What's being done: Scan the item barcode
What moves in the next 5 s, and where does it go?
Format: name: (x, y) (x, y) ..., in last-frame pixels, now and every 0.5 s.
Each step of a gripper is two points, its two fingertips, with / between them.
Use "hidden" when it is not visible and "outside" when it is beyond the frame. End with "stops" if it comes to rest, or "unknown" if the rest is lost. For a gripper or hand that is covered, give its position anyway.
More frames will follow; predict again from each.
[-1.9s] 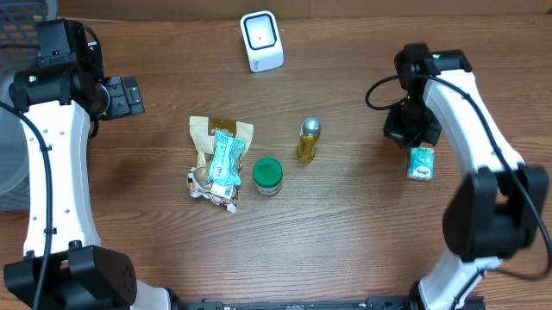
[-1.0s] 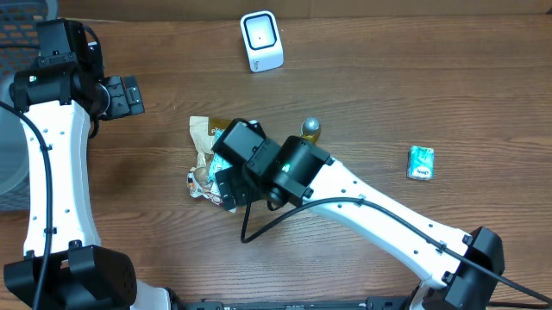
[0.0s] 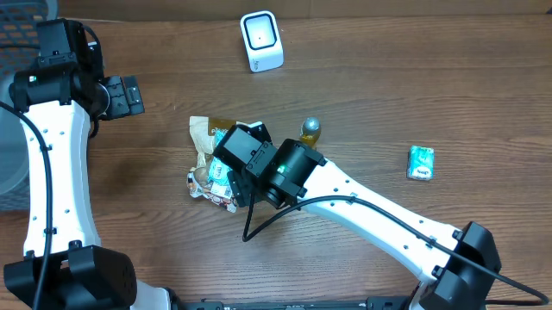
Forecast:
white jar with green lid: hidden hidden hidden (267, 176) (267, 176) (267, 176) hidden (269, 179) (271, 185) (273, 191) (279, 190)
robot's right gripper: (244, 187)/(277, 173) (249, 179)/(283, 167) (247, 172)/(280, 162) (249, 164)/(283, 154) (246, 159)/(280, 150) (239, 152)/(273, 143) (251, 167)/(280, 159) (255, 180)/(280, 172) (261, 202)/(292, 192) (250, 201)/(288, 189) (266, 192)/(306, 191)

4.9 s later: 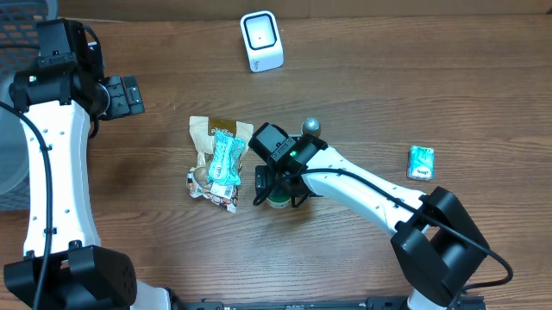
white jar with green lid: (279, 189) (279, 190) (285, 192) (287, 194) (288, 196) stops
robot's right gripper: (266, 190)/(306, 188) (268, 193)/(301, 193) (277, 193)/(300, 192) (270, 199)/(310, 195) (270, 193)/(311, 190) (269, 202)/(306, 197) (274, 200)/(303, 196) (265, 209)/(304, 197) (267, 200)/(306, 198) (277, 202)/(302, 201) (273, 204)/(305, 199)

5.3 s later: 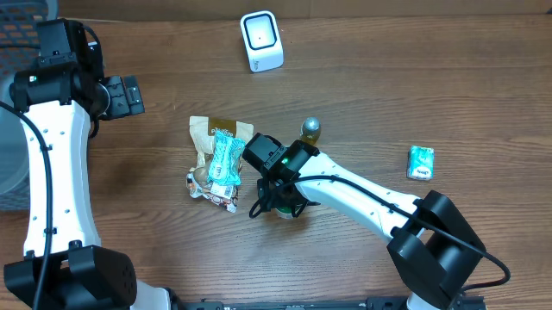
robot's right gripper: (271, 203)/(304, 198) (272, 203)/(303, 200) (274, 205)/(304, 202) (273, 204)/(303, 201) (273, 204)/(303, 202) (274, 204)/(303, 202) (273, 203)/(302, 201) (276, 206)/(303, 204) (278, 209)/(309, 206) stops

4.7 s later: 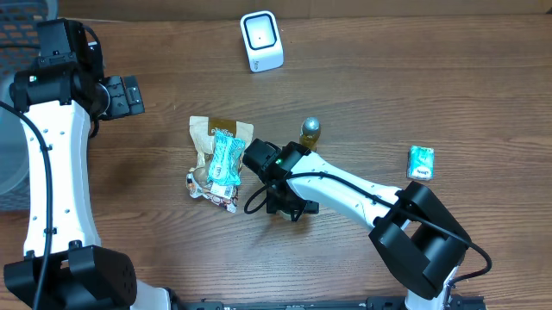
white jar with green lid: (290, 200) (290, 200) (289, 200) (288, 200) (287, 200) (287, 200) (287, 200) (287, 200) (287, 200) (283, 199) (273, 197)
robot's right gripper: (280, 207)/(306, 207) (270, 207)/(308, 206) (274, 210)/(307, 203) (279, 210)/(308, 206) (273, 208)/(302, 208) (272, 206)/(307, 206) (273, 205)/(307, 205) (272, 204)/(306, 204) (273, 204)/(304, 204) (278, 206)/(303, 206) (258, 198)/(283, 202)

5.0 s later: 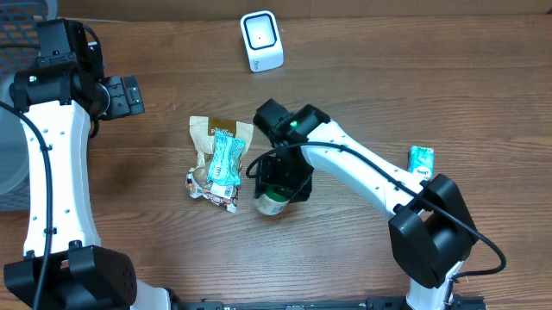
white jar with green lid: (273, 197) (247, 211) (241, 213) (236, 195) (232, 178) (234, 156) (248, 47) (251, 16) (254, 14) (257, 11) (258, 10)
robot's right gripper: (258, 198)/(283, 202) (230, 209)/(253, 221) (223, 209)/(246, 224) (223, 209)/(245, 224) (219, 195)/(240, 204) (220, 152)/(241, 156) (236, 47)/(260, 47) (239, 25)/(263, 22) (250, 12)/(273, 10) (248, 18)/(269, 15) (246, 13)/(267, 9)

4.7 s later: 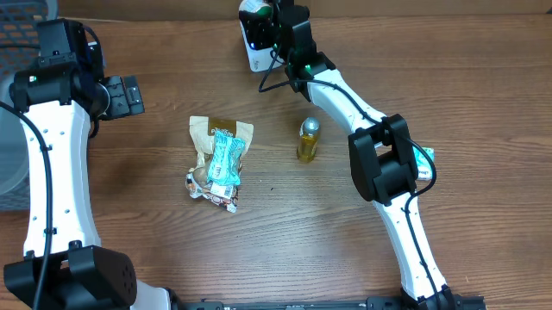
white jar with green lid: (258, 10) (258, 10) (257, 10) (284, 28) (351, 72) (386, 117) (393, 138) stops
robot's right gripper: (247, 15)/(268, 12) (246, 13)/(267, 9) (247, 12)/(268, 8) (258, 10)/(280, 7) (348, 57)/(373, 62) (373, 125)/(397, 131) (378, 138)/(402, 143) (382, 142)/(408, 146) (378, 142)/(418, 148) (367, 94)/(412, 102) (313, 101)/(354, 111)

